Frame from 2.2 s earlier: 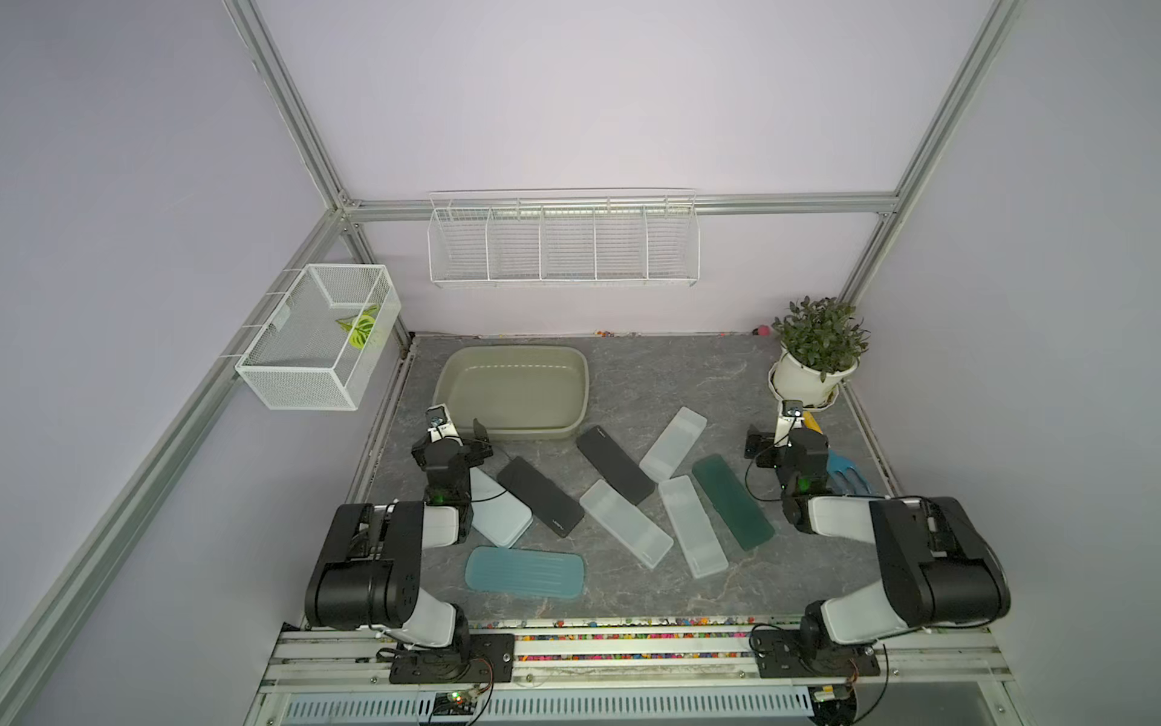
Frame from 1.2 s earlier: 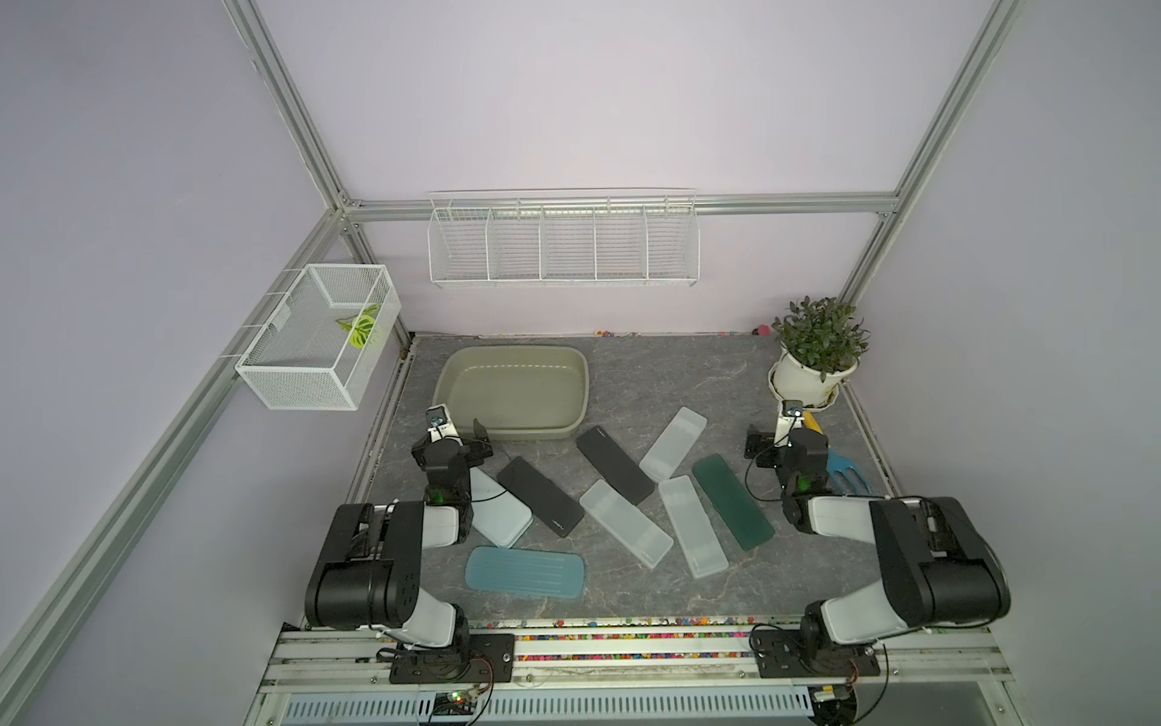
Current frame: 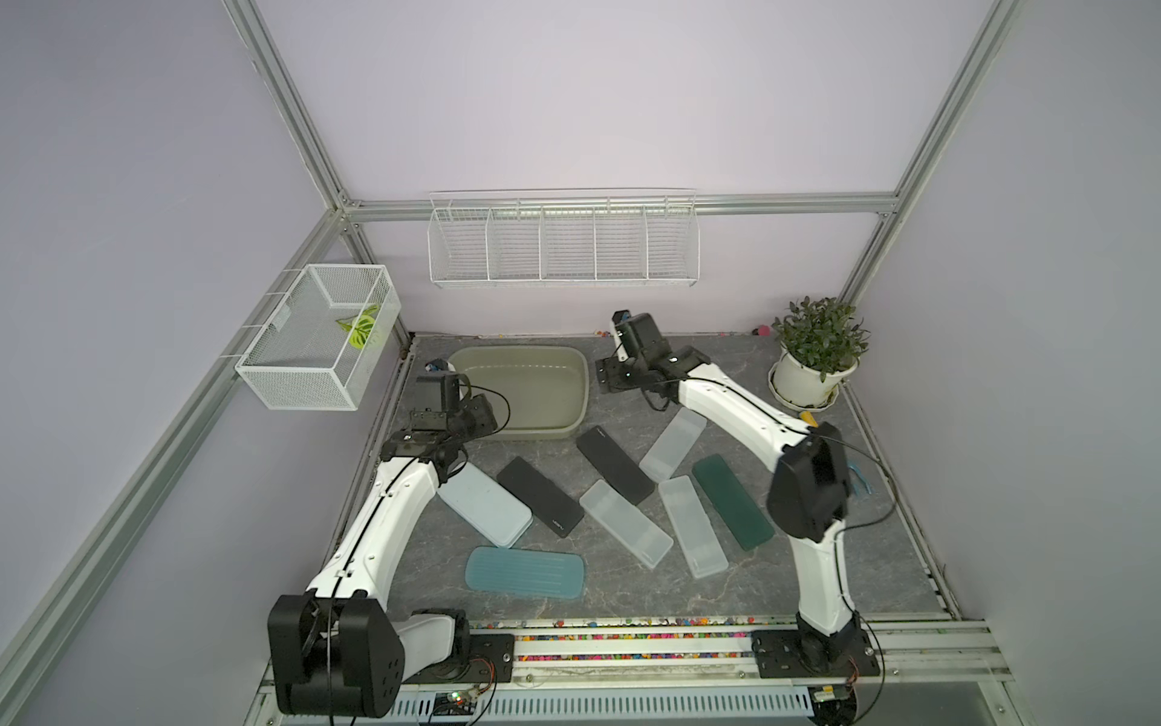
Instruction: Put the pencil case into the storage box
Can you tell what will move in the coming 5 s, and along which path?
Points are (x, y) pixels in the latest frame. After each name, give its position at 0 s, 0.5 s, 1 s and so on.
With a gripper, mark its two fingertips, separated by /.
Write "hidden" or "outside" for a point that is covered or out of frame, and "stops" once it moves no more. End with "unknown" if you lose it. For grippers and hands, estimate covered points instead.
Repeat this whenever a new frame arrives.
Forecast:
grey-green storage box: (512, 392) (512, 392) (522, 395) (542, 396) (581, 393) (589, 399) stops
black pencil case: (615, 465) (615, 465) (618, 468) (622, 472) (629, 483) stops
pale blue pencil case: (484, 505) (484, 505) (484, 505) (484, 505) (484, 505) (484, 505) (484, 505) (484, 505) (493, 495) (502, 485) (502, 485)
robot's left gripper: (464, 417)/(490, 407) (462, 433)/(488, 422) (464, 429)/(488, 418) (460, 430)/(485, 419) (459, 431)/(485, 420) (457, 438)/(487, 424) (462, 506)/(494, 478) (468, 529)/(496, 493) (475, 518)/(503, 485) (483, 499)/(498, 484) (482, 518)/(512, 494)
robot's right gripper: (598, 373)/(633, 366) (574, 395)/(605, 396) (579, 410)/(595, 413) (611, 408)/(618, 409) (656, 414)/(661, 415) (657, 427)/(678, 429) (668, 399)/(703, 402) (675, 434)/(710, 436) (672, 438)/(707, 439) (667, 444)/(702, 445) (671, 458)/(706, 459)

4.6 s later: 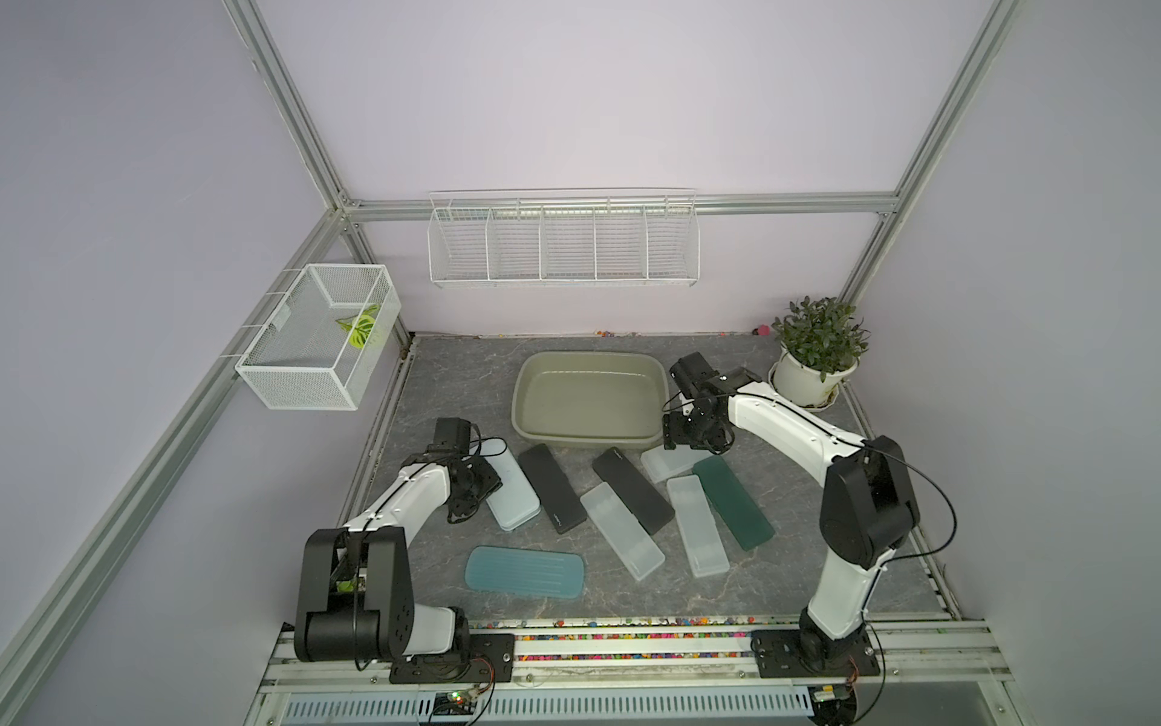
teal blue pencil case: (524, 574) (524, 574) (524, 574) (524, 574) (523, 577) (520, 571) (528, 492) (591, 376) (606, 397) (621, 400) (633, 401)
robot's left gripper: (480, 500)/(496, 486) (493, 530)/(524, 505) (504, 588)/(536, 543) (527, 594)/(552, 547) (524, 604)/(548, 556) (519, 605)/(540, 567) (520, 510)/(549, 477) (576, 381)/(609, 376) (594, 401)/(624, 397) (618, 412)/(646, 406) (621, 411)/(655, 403)
robot's right gripper: (666, 446)/(701, 447) (674, 459)/(710, 460) (684, 470)/(720, 471) (685, 473)/(722, 472) (685, 477)/(721, 476) (686, 482)/(722, 480) (685, 477)/(720, 475) (687, 473)/(724, 472) (693, 467)/(730, 469) stops

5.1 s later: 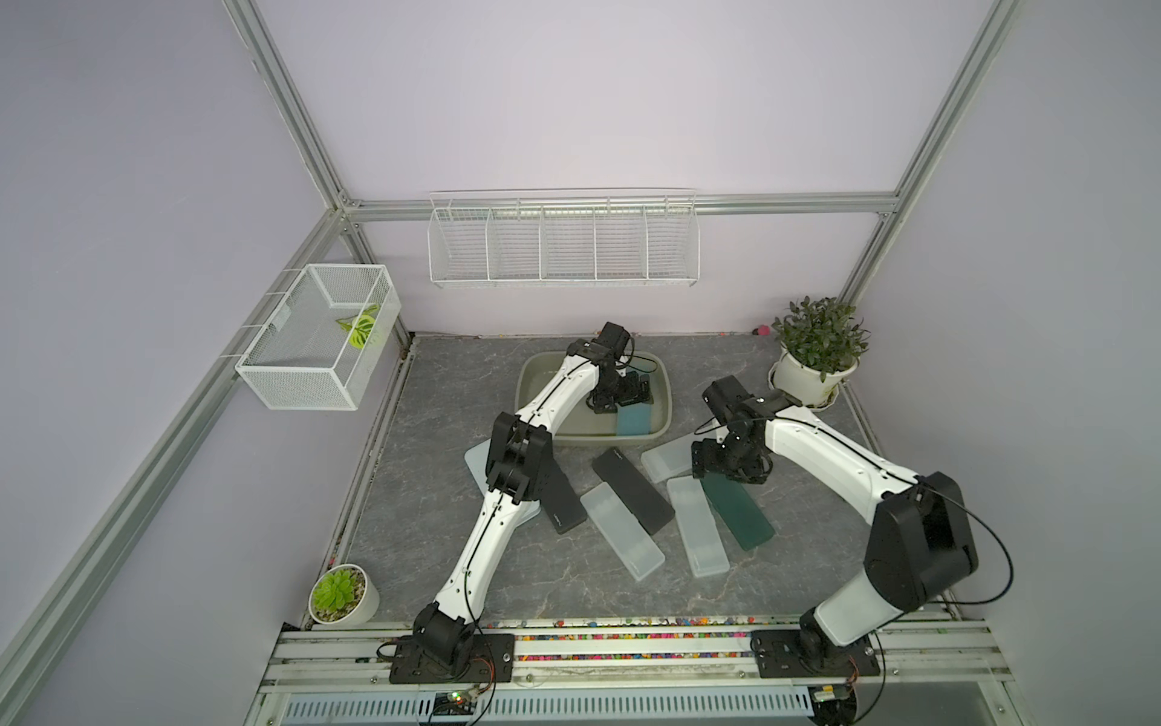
dark green pencil case: (733, 501) (733, 501) (733, 505) (726, 498) (655, 431) (604, 394) stops
robot's left gripper: (621, 410)/(655, 402) (581, 362)/(624, 352) (542, 388)/(588, 378) (521, 388)/(567, 378) (477, 402)/(524, 385) (454, 429)/(503, 410) (449, 434)/(497, 414) (452, 436)/(500, 417) (498, 458)/(541, 441) (547, 497)/(588, 476) (543, 512)/(585, 490)
robot's right gripper: (696, 476)/(737, 480) (713, 498)/(760, 501) (711, 507)/(753, 508) (723, 489)/(760, 492) (640, 404)/(673, 408) (587, 387)/(616, 395) (581, 396)/(608, 404) (593, 395)/(625, 403) (610, 367)/(652, 374) (675, 427)/(721, 434) (688, 428)/(735, 436)

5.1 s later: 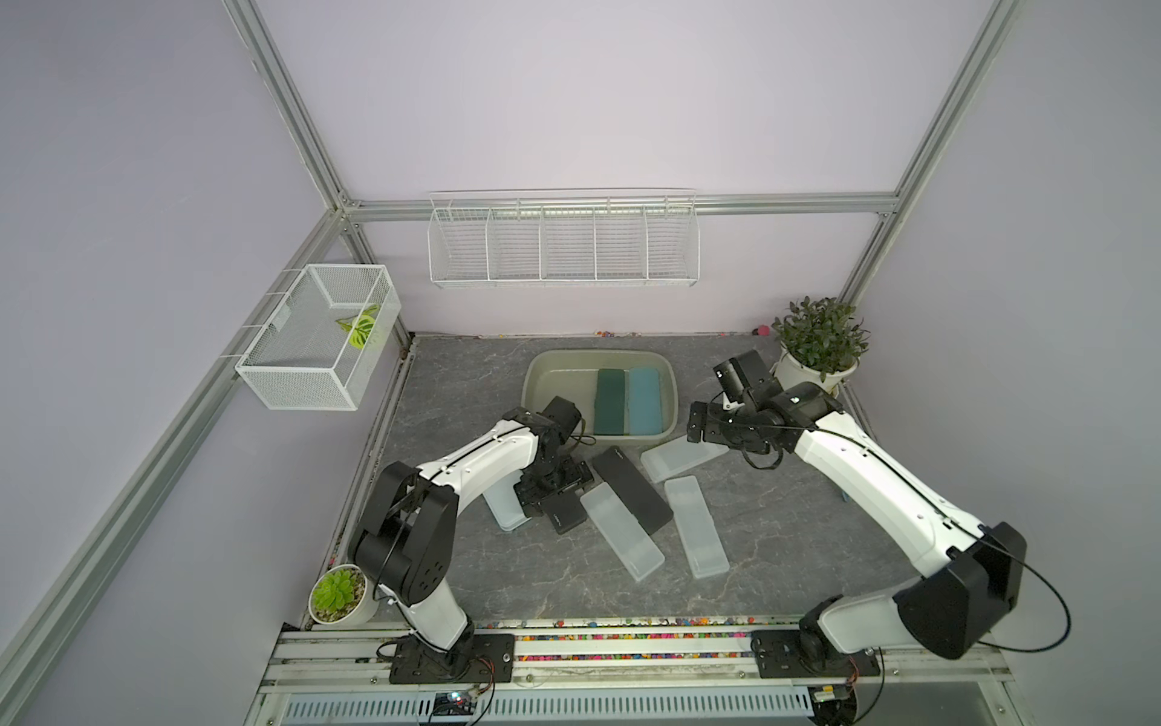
black pencil case: (551, 488) (551, 488) (550, 492) (555, 443) (561, 396) (566, 391) (575, 401) stops
robot's left gripper: (543, 513)/(584, 491) (545, 511)/(583, 494) (538, 515)/(570, 502) (540, 459)/(575, 450) (545, 408)/(576, 407) (552, 407)/(581, 408) (562, 416)/(595, 415) (565, 410)/(600, 409) (574, 400)/(608, 398) (549, 399)/(582, 395) (545, 397)/(577, 392)

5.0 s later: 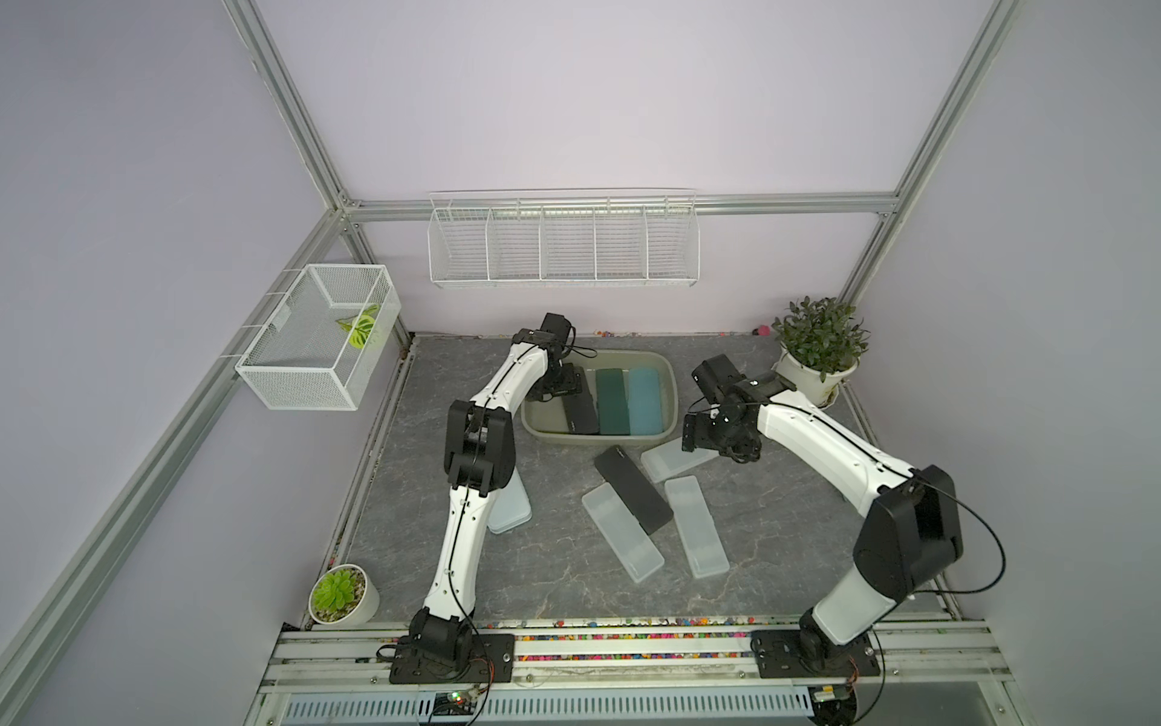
translucent white pencil case: (622, 530) (622, 530) (622, 530) (622, 530) (622, 530) (623, 531) (623, 535) (602, 516) (557, 427) (548, 382) (550, 395)
robot's left gripper: (545, 397)/(577, 392) (566, 397)/(596, 387) (573, 399)/(603, 387) (562, 391)/(596, 381) (598, 502)/(646, 501) (611, 545)/(660, 546) (602, 558)/(649, 558) (582, 555)/(617, 556) (538, 444)/(573, 439) (534, 387)/(564, 388) (535, 401)/(563, 404)
robot's right gripper: (688, 446)/(733, 453) (687, 446)/(732, 453) (687, 446)/(732, 453) (689, 449)/(733, 456) (707, 473)/(753, 482) (716, 485)/(763, 495) (720, 493)/(768, 503) (721, 494)/(769, 504) (708, 475)/(754, 484) (694, 457)/(739, 466) (692, 458)/(736, 467)

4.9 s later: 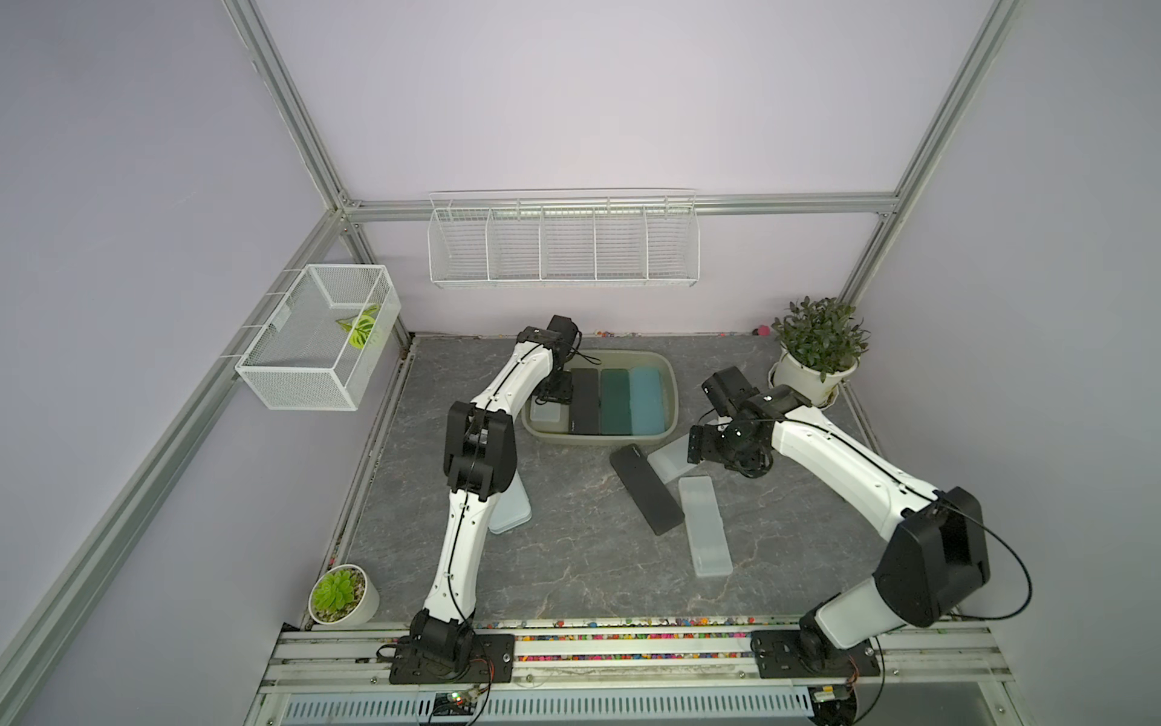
translucent white pencil case: (706, 526) (706, 526) (706, 526) (706, 526) (706, 526) (706, 526) (706, 526) (726, 521) (675, 423) (661, 412) (647, 401)
robot's left gripper: (535, 398)/(563, 401) (538, 409)/(566, 412) (536, 417)/(564, 420) (529, 414)/(561, 417) (519, 378)/(557, 375) (503, 410)/(542, 405) (496, 410)/(536, 404) (496, 410)/(535, 405) (491, 411)/(531, 405) (477, 427)/(518, 419) (473, 428)/(514, 421)
robot's right gripper: (692, 458)/(736, 467) (690, 460)/(734, 468) (689, 460)/(734, 468) (690, 462)/(736, 470) (687, 490)/(734, 496) (688, 522)/(736, 526) (686, 537)/(732, 539) (706, 530)/(742, 532) (657, 430)/(691, 430) (620, 396)/(650, 394) (629, 405)/(657, 403)

